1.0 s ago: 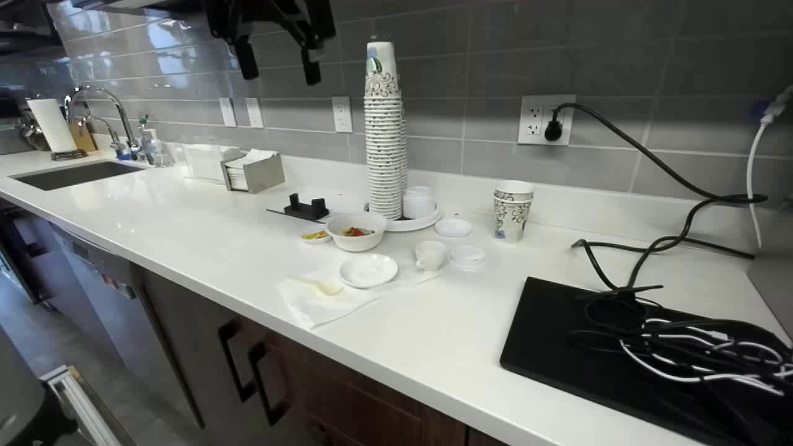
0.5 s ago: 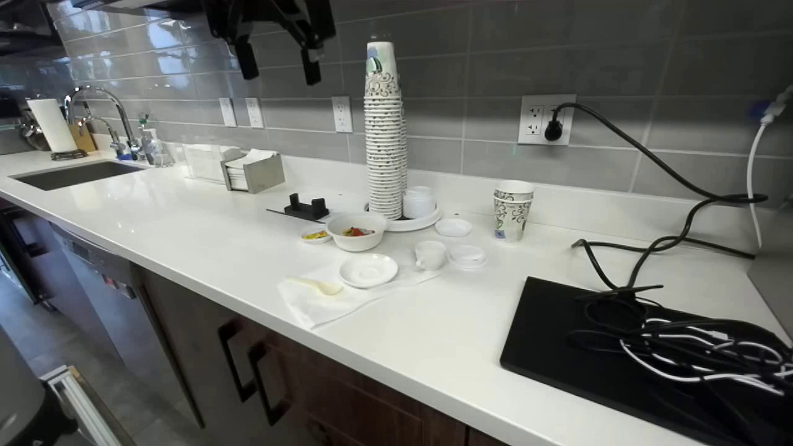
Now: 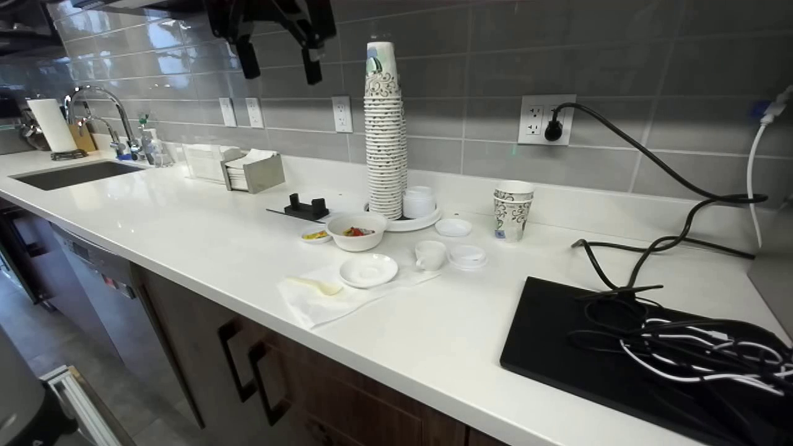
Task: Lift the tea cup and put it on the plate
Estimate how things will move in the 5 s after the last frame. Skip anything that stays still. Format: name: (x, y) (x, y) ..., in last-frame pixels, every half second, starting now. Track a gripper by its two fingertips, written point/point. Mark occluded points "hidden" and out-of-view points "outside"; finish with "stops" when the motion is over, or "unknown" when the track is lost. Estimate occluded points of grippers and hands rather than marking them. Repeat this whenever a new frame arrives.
gripper: (317, 82)/(260, 78) (367, 116)/(324, 109) (386, 191)/(350, 179) (410, 227)/(375, 213) (414, 232)/(378, 219) (421, 245)/(384, 233) (429, 254)/(391, 245) (430, 262)/(401, 255) (428, 264)/(413, 260) stops

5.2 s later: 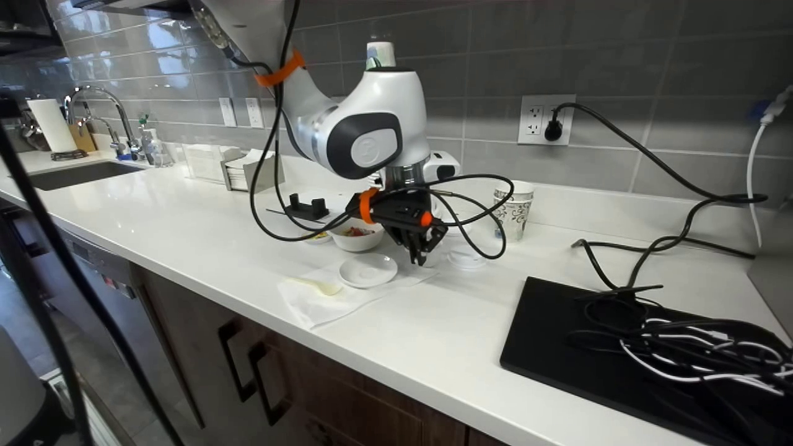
small white tea cup: (429, 251) (413, 247) (390, 245) (372, 249) (365, 254) (365, 257) stops
gripper: (422, 262)/(417, 261) (409, 258)/(404, 257) (383, 255)/(378, 254) (364, 256)/(359, 256) (358, 262)/(353, 262) (358, 264)/(353, 263) (357, 267)/(352, 267) (360, 271)/(355, 271) (361, 273)/(356, 272) (365, 273)/(353, 272) (374, 272)/(340, 267)

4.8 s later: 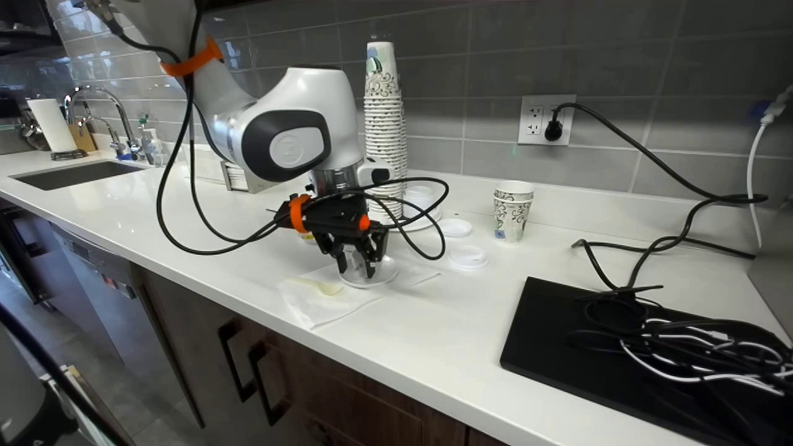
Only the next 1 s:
gripper: (371, 273)/(346, 270) (371, 269)/(329, 262) (396, 223)/(349, 218)

